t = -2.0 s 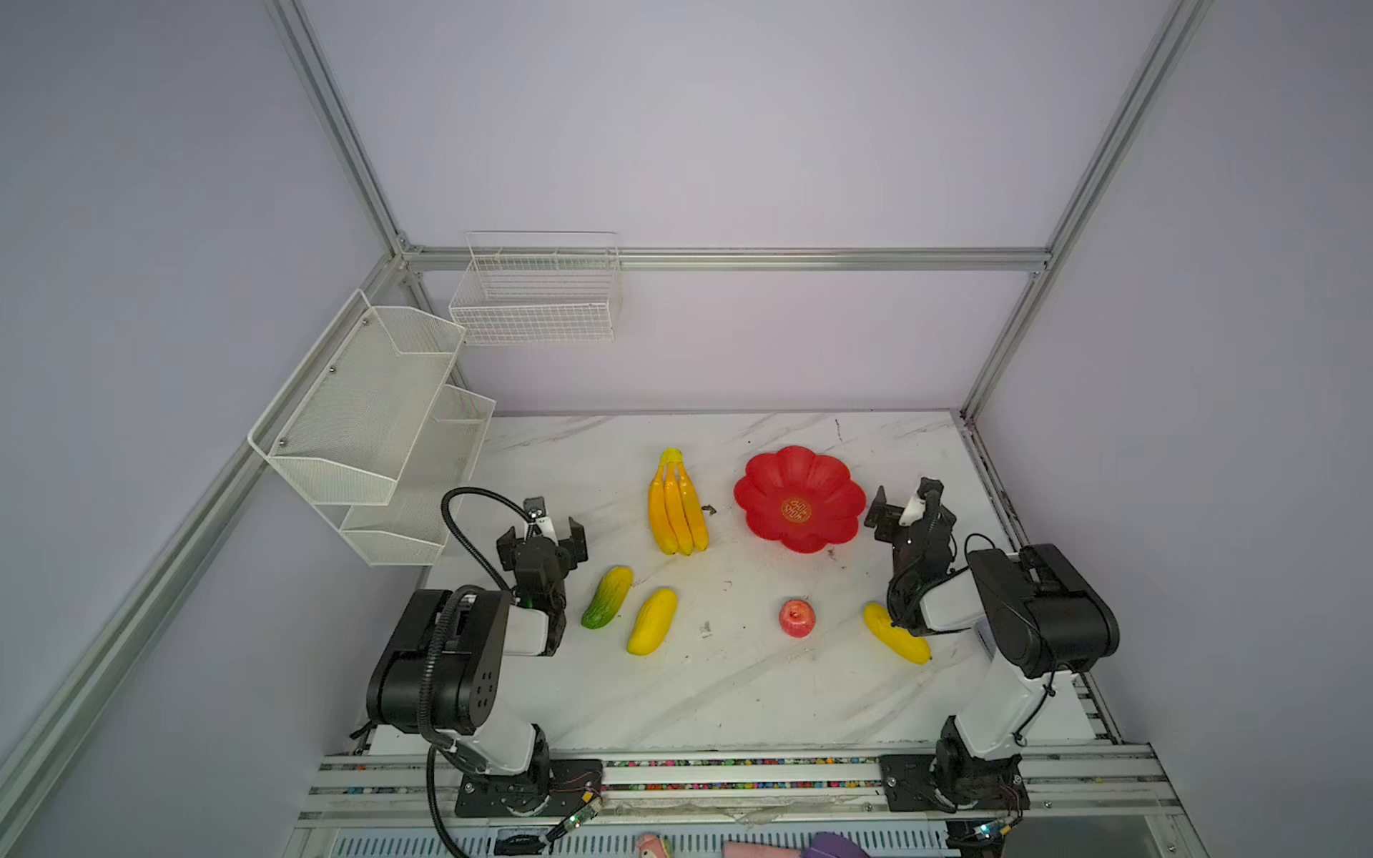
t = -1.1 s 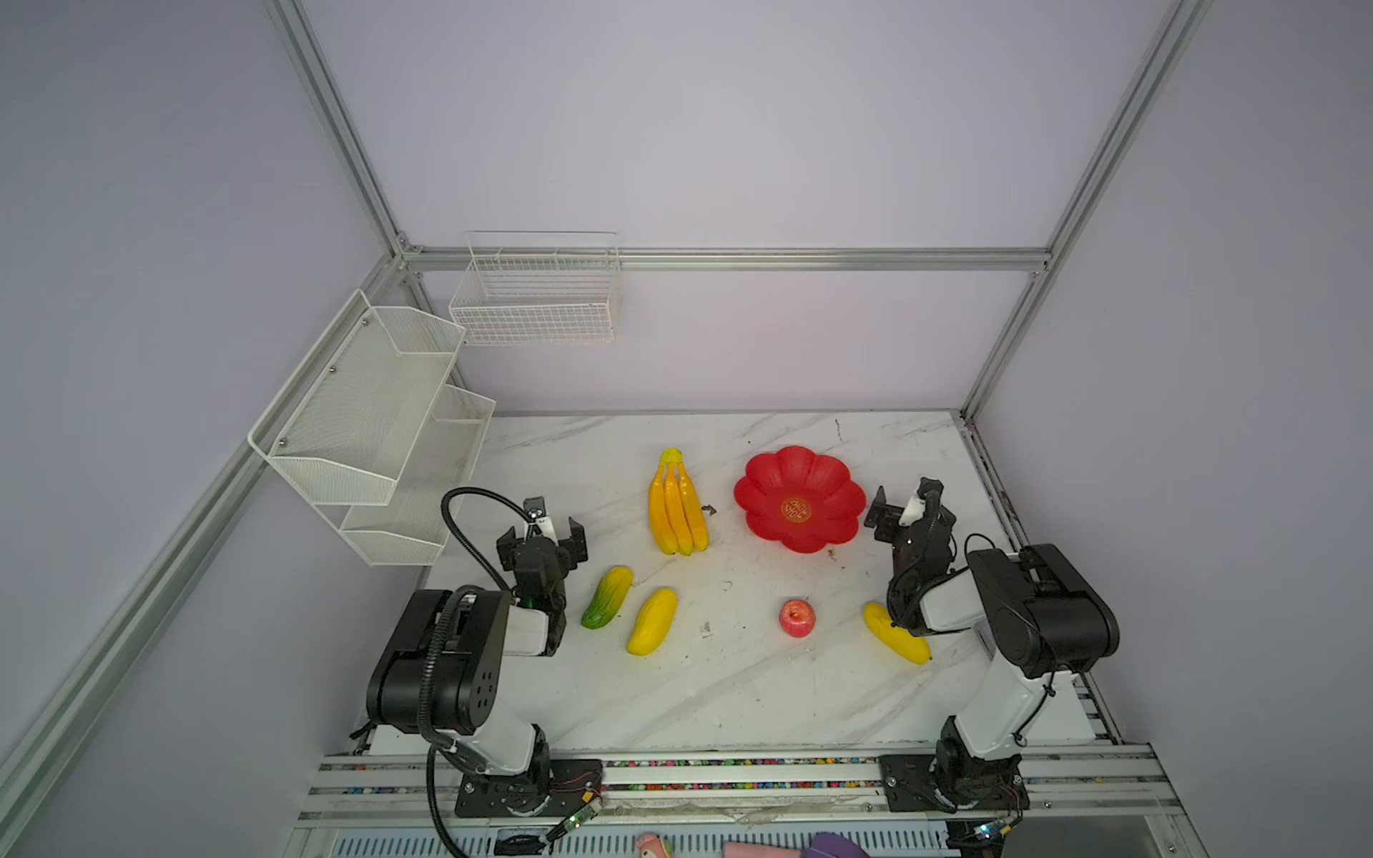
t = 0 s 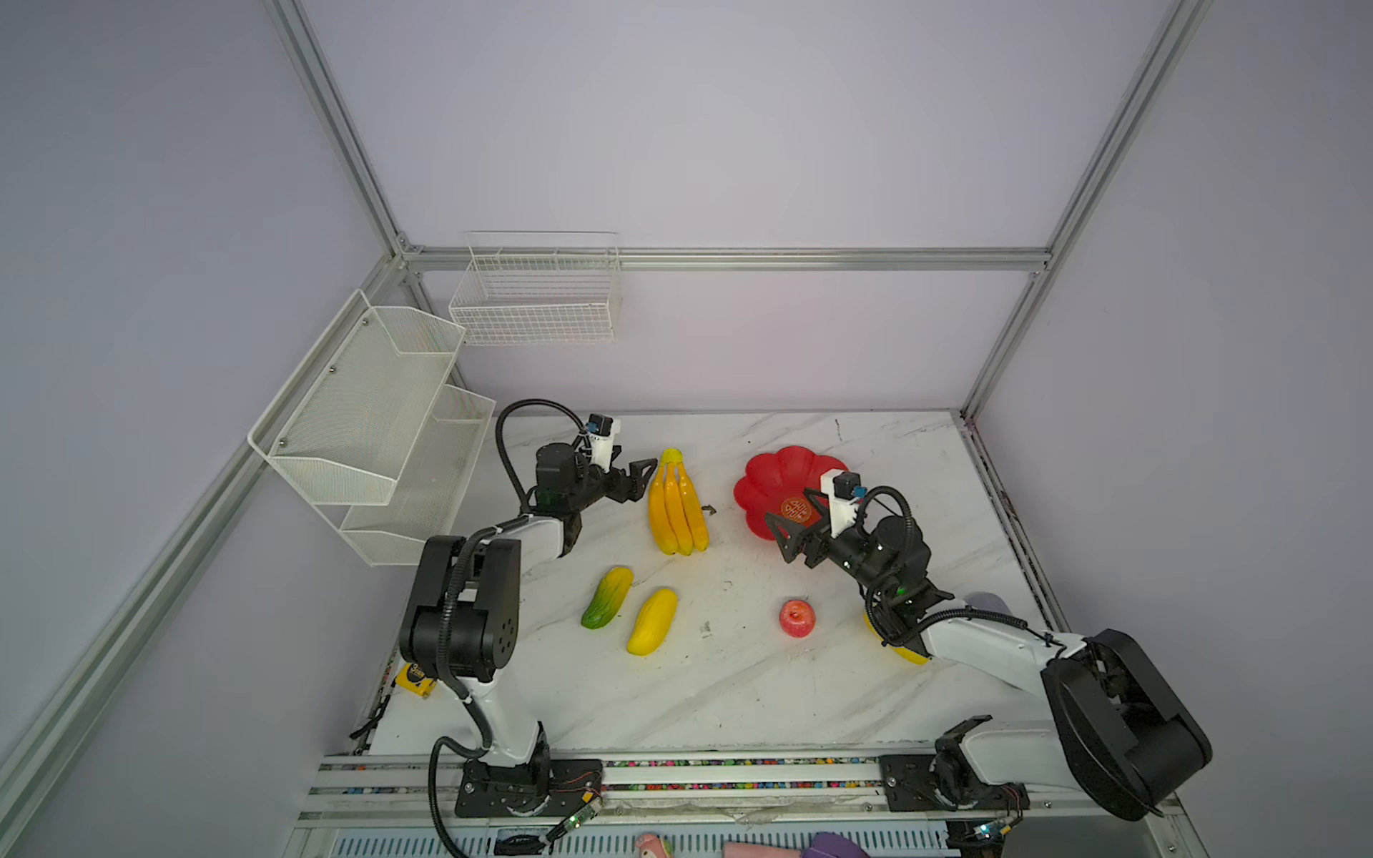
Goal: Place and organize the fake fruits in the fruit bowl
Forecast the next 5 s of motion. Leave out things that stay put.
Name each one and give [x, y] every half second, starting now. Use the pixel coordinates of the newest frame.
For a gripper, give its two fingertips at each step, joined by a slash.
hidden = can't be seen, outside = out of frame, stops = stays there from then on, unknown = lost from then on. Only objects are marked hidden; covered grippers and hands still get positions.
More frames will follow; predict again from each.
yellow banana bunch: [678, 508] [678, 508] [679, 508] [680, 508] [686, 499] [712, 474] [767, 494] [795, 496] stops
robot's left gripper: [621, 449]/[655, 462] [646, 446]/[674, 459] [661, 461]/[686, 473] [669, 466]/[679, 472] [676, 466]/[678, 468] [682, 427]/[684, 429] [758, 454]/[761, 456] [764, 446]/[767, 448] [766, 452]/[769, 453] [763, 450]/[779, 458] [737, 431]/[762, 444]
robot's right gripper: [766, 515]/[804, 491] [761, 519]/[796, 492] [759, 518]/[793, 491] [758, 519]/[792, 492] [758, 520]/[792, 493] [818, 483]/[857, 480] [825, 477]/[863, 469] [826, 480]/[864, 473] [823, 482]/[862, 476] [821, 485]/[859, 479] [815, 490]/[853, 482]

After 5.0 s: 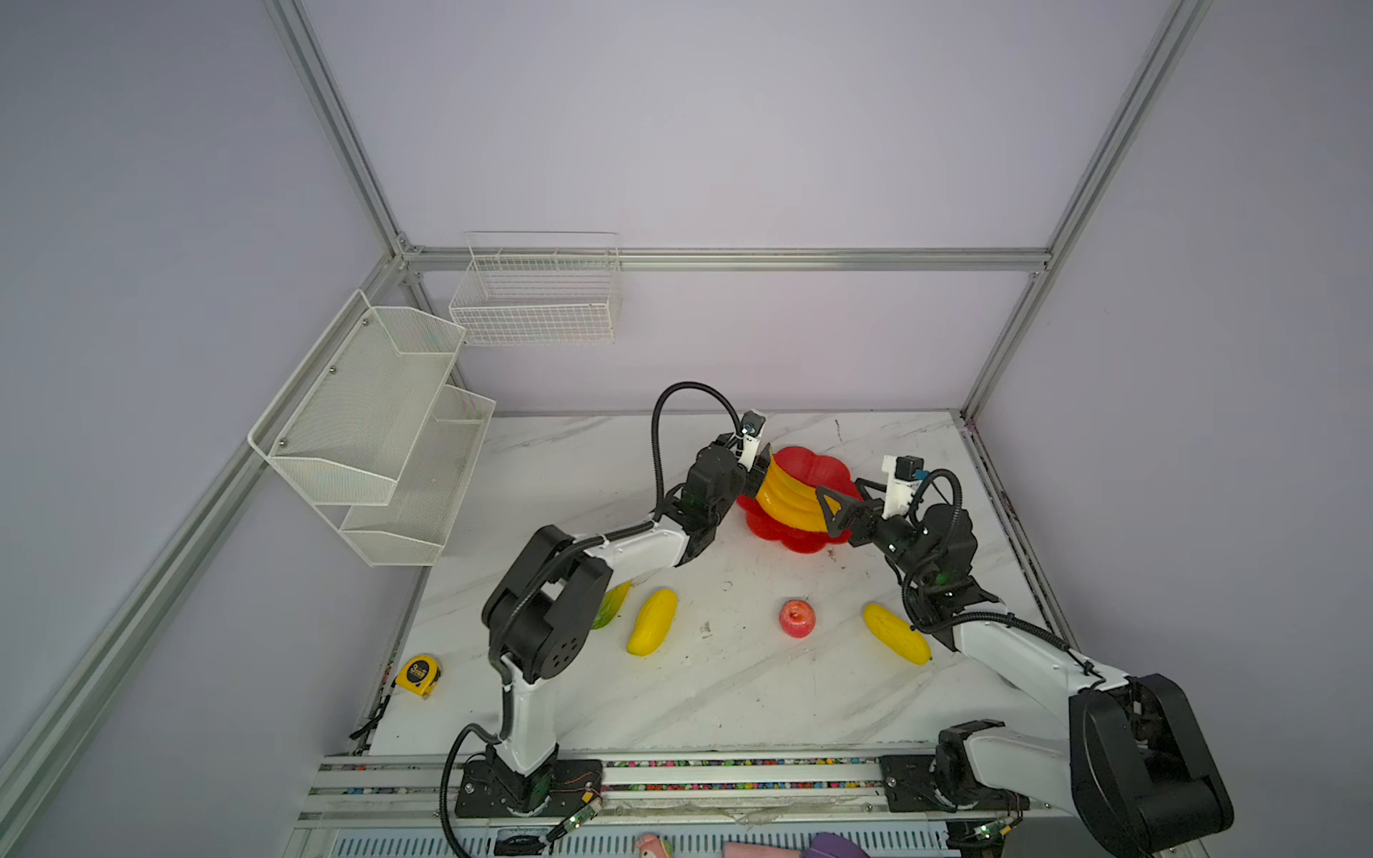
yellow mango: [652, 620] [652, 620] [652, 620] [674, 593] [708, 554] [750, 515] [771, 508] stops
robot's left gripper: [743, 432]/[767, 445] [651, 550]/[684, 562] [635, 602]/[673, 612] [644, 619]/[667, 625] [703, 551]/[723, 555] [758, 500]/[775, 495] [759, 500]/[776, 489] [751, 508]/[771, 494] [752, 502]/[775, 487] [758, 491]/[781, 478] [758, 514]/[786, 497]
robot's right gripper: [817, 489]/[855, 482] [741, 546]/[765, 510] [737, 598]/[756, 564] [750, 577]/[777, 544] [803, 535]/[843, 522] [815, 531]/[855, 520] [816, 530]/[856, 520] stops

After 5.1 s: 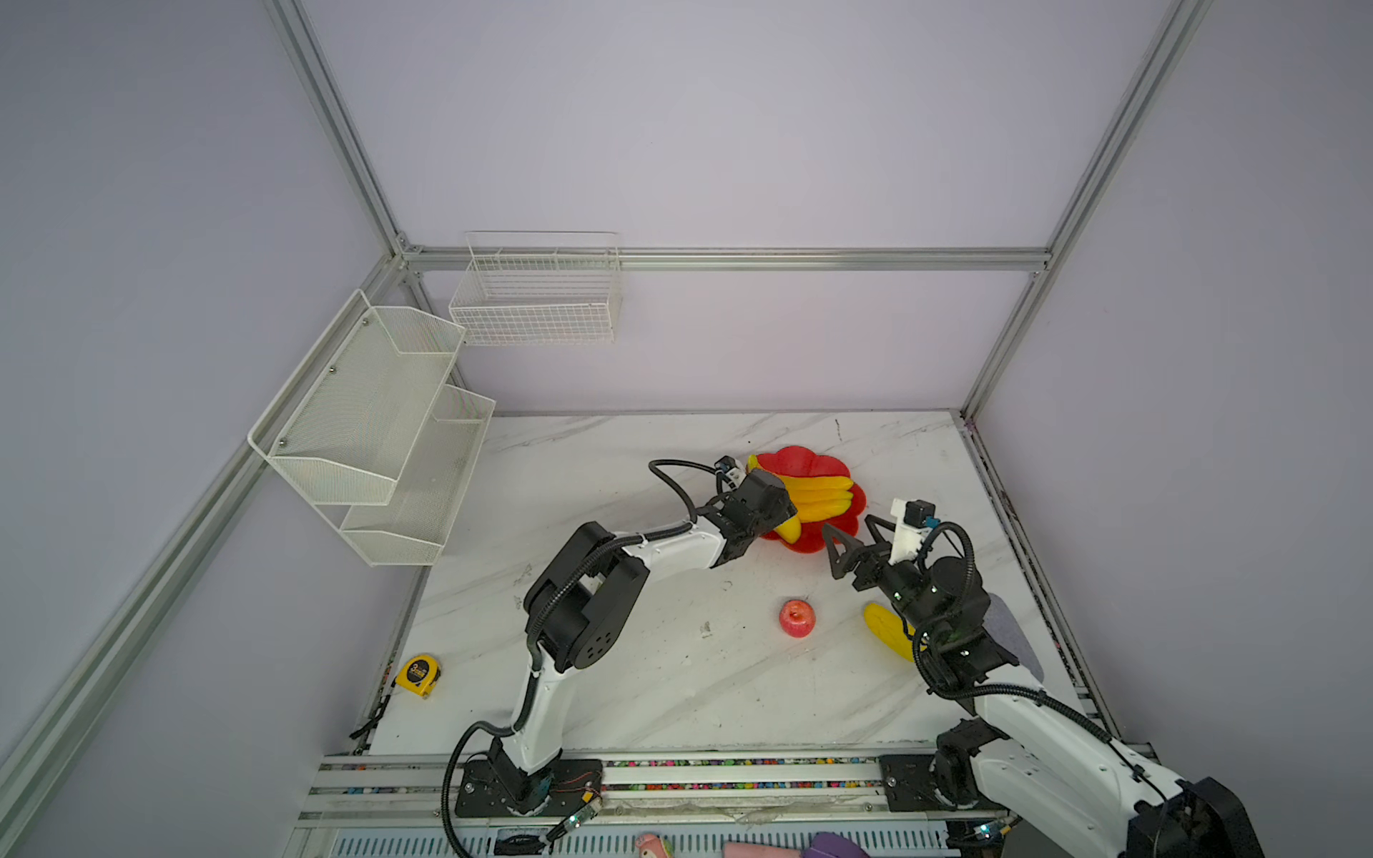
yellow mango: [897, 633] [897, 633] [897, 633] [897, 633] [899, 635] [905, 635] [876, 569] [826, 503] [828, 511] [824, 518] [824, 526]
robot's left gripper: [756, 515]/[787, 496] [757, 500]/[796, 494] [853, 572]/[861, 617] [887, 591]/[883, 637] [899, 610]/[894, 653] [906, 630]/[903, 649] [886, 526]/[888, 543] [830, 496]/[835, 509] [831, 505]/[837, 519] [826, 514]/[832, 529] [822, 509]/[834, 537]
robot's right gripper: [825, 526]/[867, 518] [865, 513]/[902, 521] [910, 525]/[938, 553] [921, 555]/[945, 583] [933, 563]/[959, 581] [932, 564]/[959, 581] [917, 534]/[951, 551] [891, 530]/[923, 538] stops

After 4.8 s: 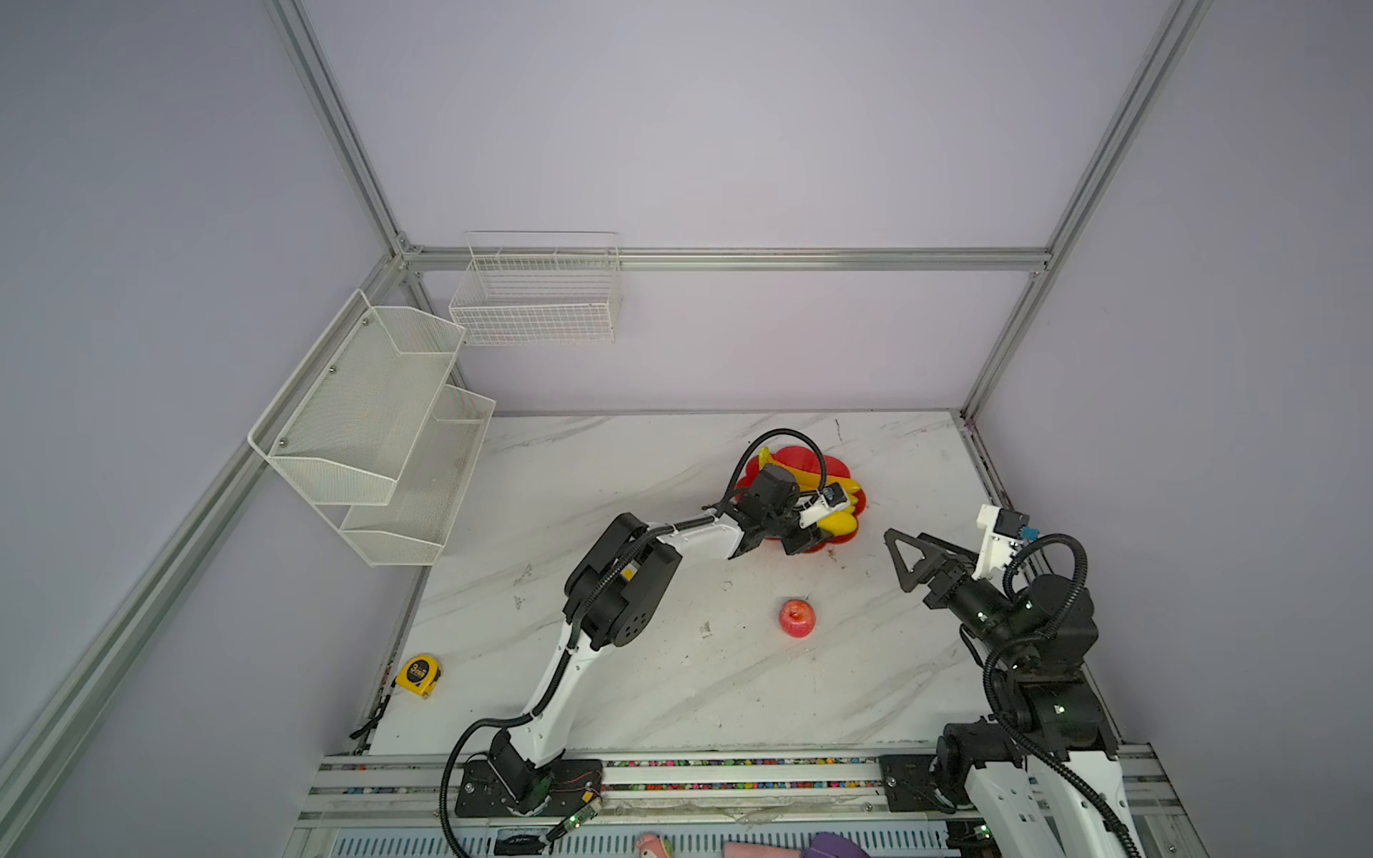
green and yellow mango: [607, 596] [607, 596] [607, 596] hidden hidden hidden [775, 468] [802, 457] [812, 456] stops
robot's left gripper: [822, 513]/[831, 535] [823, 507]/[836, 539] [764, 479]/[789, 510] [604, 570]/[647, 580] [583, 603]/[626, 603] [615, 595]/[634, 598] [738, 474]/[752, 488] [804, 452]/[810, 470] [813, 444]/[818, 461] [811, 443]/[816, 466] [813, 448]/[817, 477]
robot's right gripper: [888, 532]/[919, 537] [886, 527]/[915, 532] [858, 516]/[886, 524] [741, 564]/[769, 551] [736, 562]/[764, 547] [751, 540]/[780, 530] [847, 494]/[879, 504] stops

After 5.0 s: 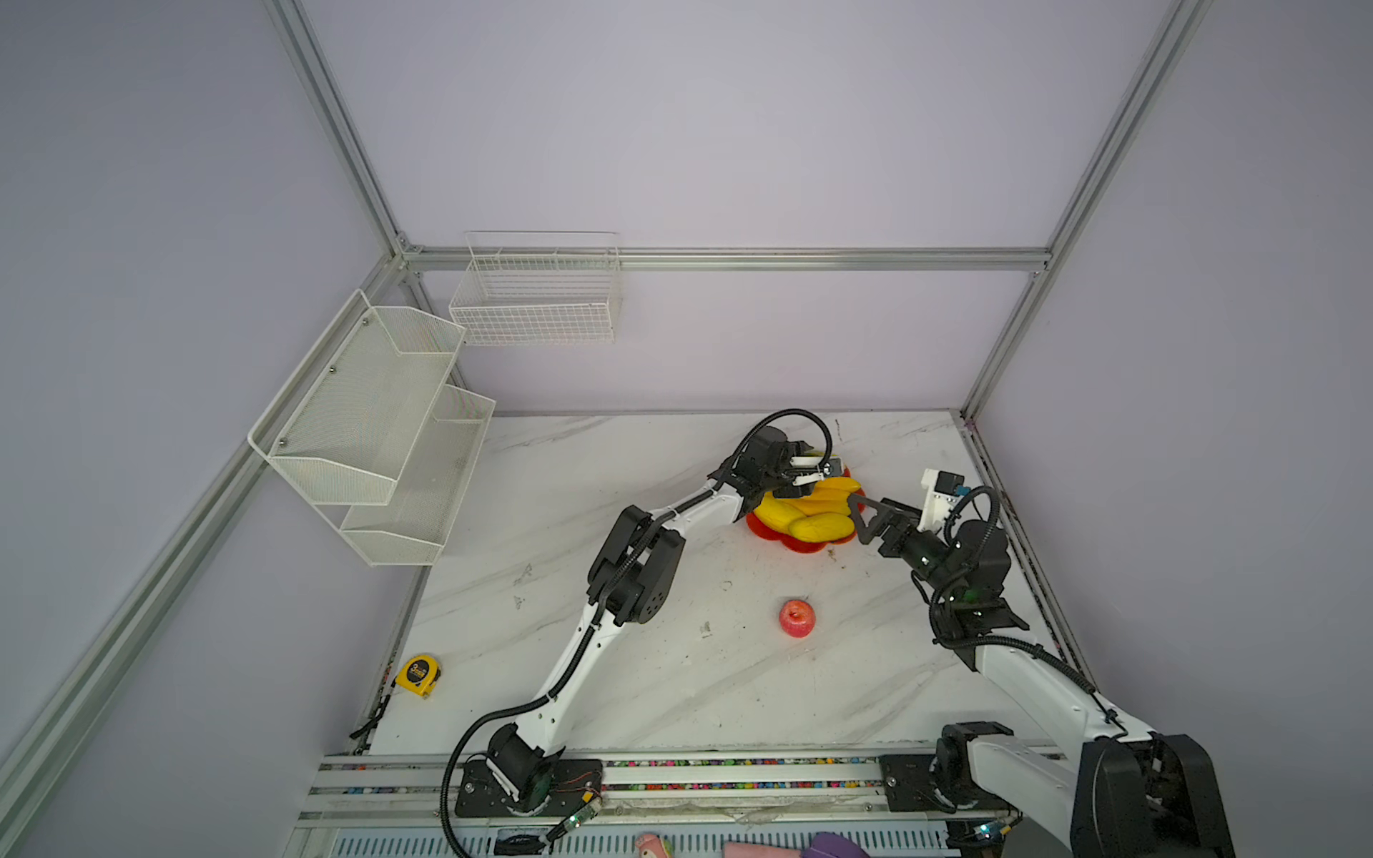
red apple: [796, 618] [796, 618] [796, 618] [797, 618] [796, 611] [781, 583] [776, 511] [798, 483] stops
robot's left gripper: [813, 448]/[817, 477] [799, 410]/[815, 446] [782, 573]/[802, 620] [780, 589]/[804, 633] [783, 597]/[806, 638] [778, 567]/[800, 596] [758, 487]/[781, 509] [788, 469]/[808, 491] [788, 476]/[811, 503] [776, 427]/[812, 467] [535, 540]/[594, 542]
robot's right gripper: [851, 497]/[882, 501] [862, 497]/[897, 509] [852, 530]/[887, 539] [847, 549]/[877, 551] [847, 550]/[875, 552] [841, 552]/[866, 555] [802, 557]/[825, 554] [815, 547]/[839, 544] [815, 545]/[841, 545] [857, 508]/[886, 525] [945, 510]/[987, 545]

